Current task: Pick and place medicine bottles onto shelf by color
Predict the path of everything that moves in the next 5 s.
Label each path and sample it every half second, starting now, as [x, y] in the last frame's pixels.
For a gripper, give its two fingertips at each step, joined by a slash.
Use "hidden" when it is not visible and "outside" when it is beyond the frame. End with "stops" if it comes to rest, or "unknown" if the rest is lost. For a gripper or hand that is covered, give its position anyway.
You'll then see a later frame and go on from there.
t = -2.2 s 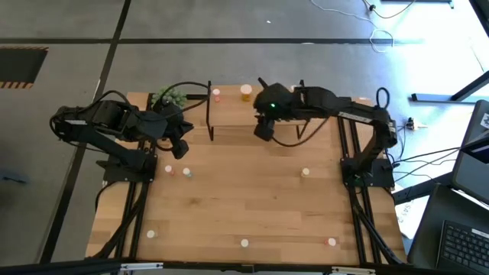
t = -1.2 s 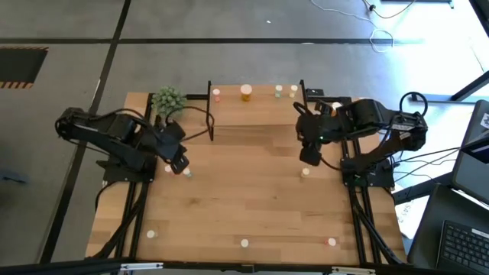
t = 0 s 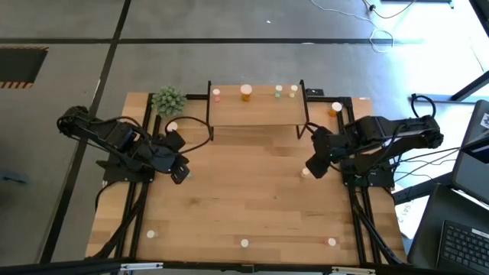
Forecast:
robot's right gripper: [312, 163]/[318, 158] [316, 174]/[321, 168] [314, 170]/[319, 165] [312, 171]/[317, 165] [311, 171]/[317, 166] [313, 169]/[316, 166] [312, 171]/[317, 166] [308, 174]/[314, 166] [303, 174]/[308, 166] [310, 175]/[315, 167] [305, 176]/[310, 169]

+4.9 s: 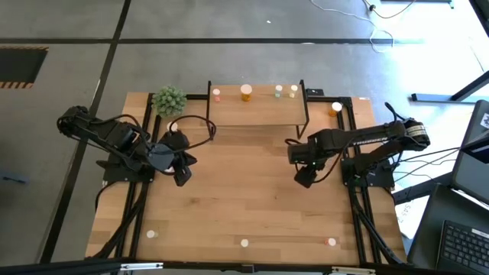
robot's right gripper: [307, 175]/[312, 168] [305, 179]/[311, 171] [304, 177]/[309, 169] [303, 175]/[308, 167] [302, 174]/[308, 167] [301, 174]/[306, 167] [301, 179]/[307, 172] [301, 179]/[306, 172] [302, 179]/[305, 175] [297, 175]/[300, 171] [297, 154]/[301, 150]

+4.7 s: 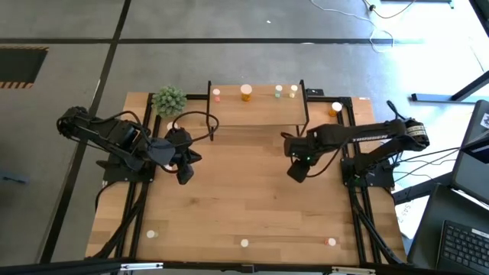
robot's left gripper: [202, 157]/[203, 158] [205, 151]/[205, 152] [208, 145]/[209, 146] [209, 144]/[210, 145] [210, 144]/[210, 145] [210, 144]/[210, 145] [210, 145]/[210, 146] [210, 145]/[210, 146] [210, 145]/[210, 146] [210, 145]/[210, 146] [209, 139]/[210, 141]
robot's right gripper: [298, 168]/[301, 164] [296, 141]/[300, 136] [295, 113]/[300, 109] [294, 114]/[298, 110] [293, 112]/[297, 108] [292, 113]/[297, 108] [291, 111]/[297, 106] [297, 106]/[302, 101] [292, 120]/[296, 115] [286, 129]/[286, 129] [284, 123]/[285, 122]

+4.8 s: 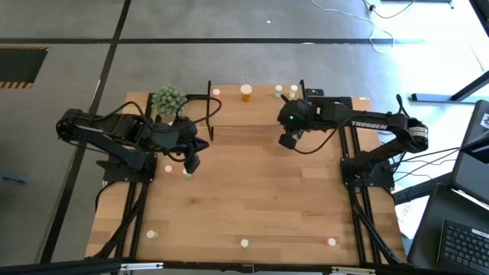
robot's right gripper: [283, 124]/[283, 124] [284, 116]/[284, 116] [286, 113]/[286, 113] [289, 109]/[289, 109] [291, 105]/[291, 105] [292, 110]/[292, 110] [293, 105]/[293, 105] [294, 103]/[294, 103] [290, 108]/[290, 108] [283, 113]/[283, 113] [285, 114]/[285, 114]

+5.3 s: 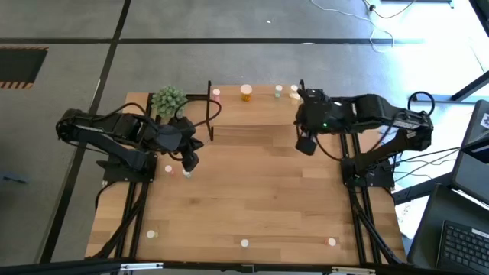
robot's left gripper: [204, 144]/[204, 145] [192, 157]/[193, 159] [192, 159]/[192, 160] [192, 159]/[192, 160] [190, 162]/[192, 167] [186, 161]/[190, 166] [186, 161]/[190, 165] [183, 158]/[187, 164] [185, 153]/[188, 159] [185, 154]/[188, 159] [185, 158]/[187, 165]
robot's right gripper: [294, 123]/[294, 123] [298, 160]/[298, 160] [298, 161]/[298, 160] [298, 160]/[298, 159] [298, 160]/[298, 159] [295, 160]/[295, 159] [284, 165]/[284, 164] [267, 182]/[267, 182] [259, 201]/[259, 201] [260, 203]/[260, 202] [254, 213]/[256, 207]

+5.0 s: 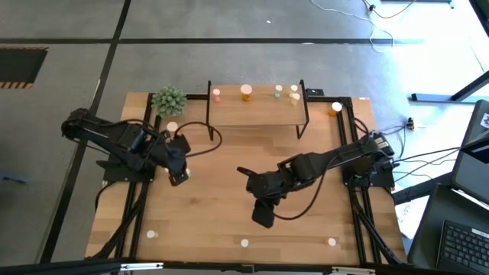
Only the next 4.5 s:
robot's right gripper: [254, 213]/[256, 207] [250, 225]/[250, 217] [249, 233]/[249, 224] [250, 233]/[249, 224] [248, 233]/[248, 226] [246, 233]/[245, 221] [250, 240]/[245, 229] [249, 251]/[245, 240] stops

